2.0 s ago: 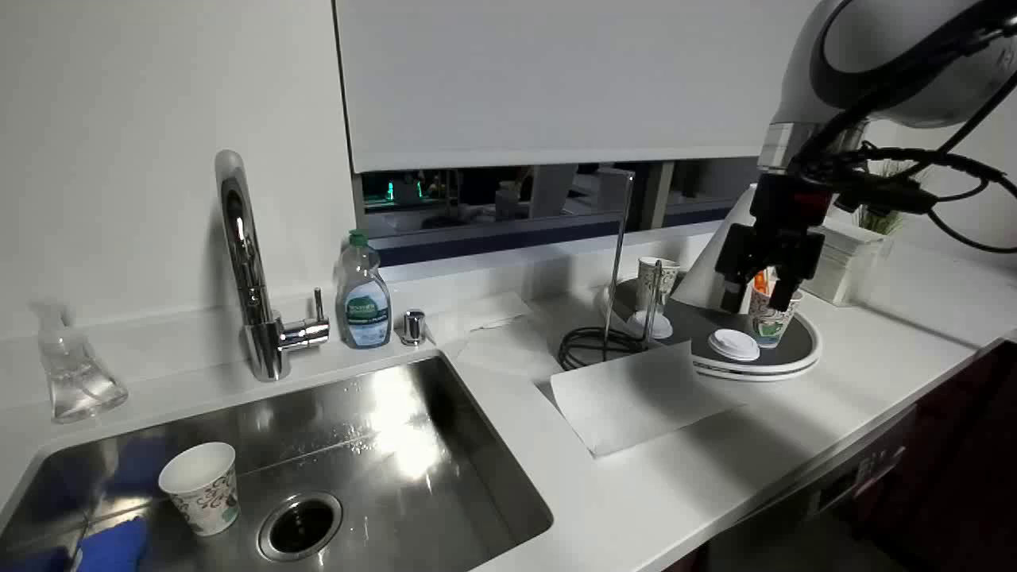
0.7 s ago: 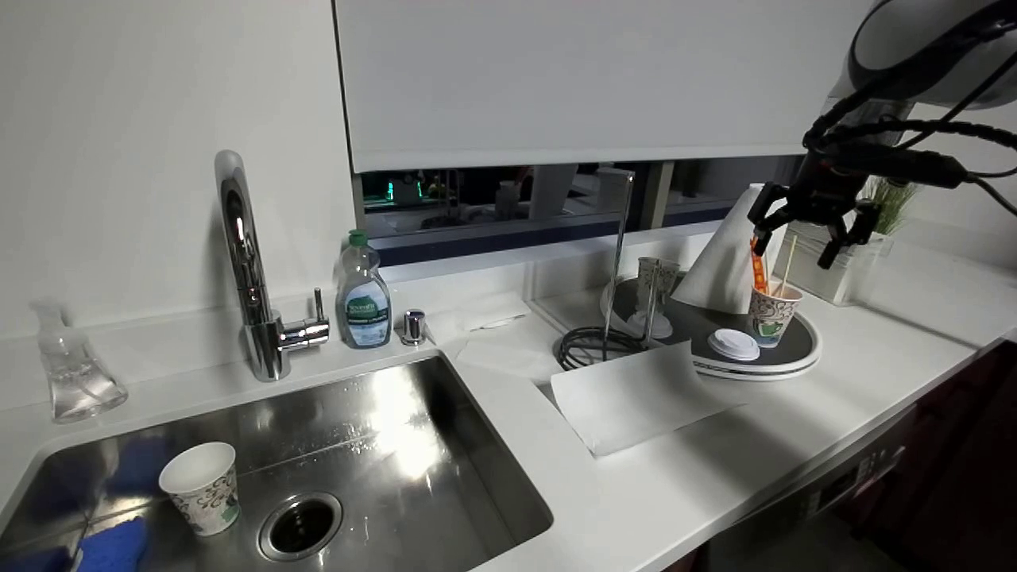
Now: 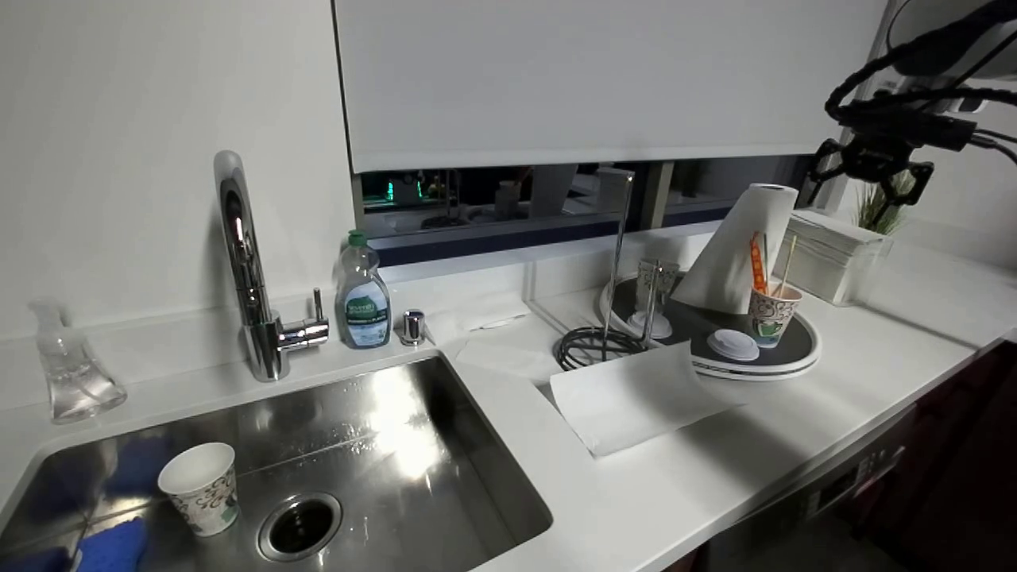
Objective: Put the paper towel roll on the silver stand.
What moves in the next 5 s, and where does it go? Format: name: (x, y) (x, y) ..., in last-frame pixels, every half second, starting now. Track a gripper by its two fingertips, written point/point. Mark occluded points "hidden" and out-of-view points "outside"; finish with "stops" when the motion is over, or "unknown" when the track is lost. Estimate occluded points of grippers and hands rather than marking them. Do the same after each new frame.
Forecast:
white paper towel roll: (739, 251) (739, 251) (739, 251) (739, 251) (739, 251) (739, 251) (742, 243) (752, 213) (775, 171) (816, 108) (825, 58)
gripper: (872, 223)/(813, 205) (873, 213)/(818, 194) (866, 208)/(823, 185) (840, 194)/(805, 169) (830, 194)/(796, 169) (805, 203)/(776, 180) (790, 202)/(775, 189) (790, 191)/(786, 187) (838, 102)/(834, 99) outside outside

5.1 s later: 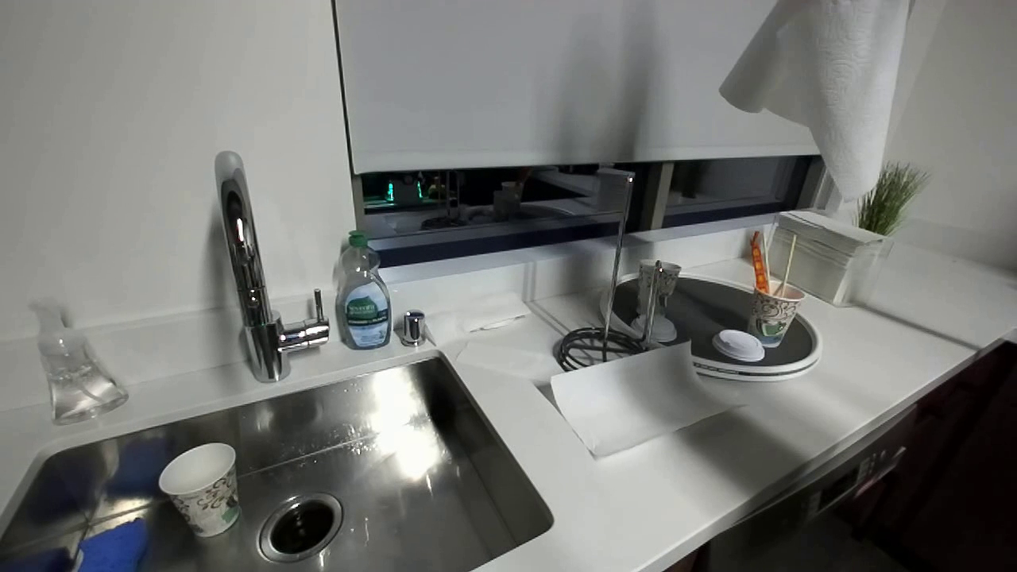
white paper towel roll: (820, 48) (802, 29) (798, 35) (763, 66) (731, 92) (724, 91) (721, 94) (684, 95) (659, 102) (655, 119) (655, 148)
gripper: outside outside outside outside outside outside outside outside outside outside (670, 41)/(664, 40)

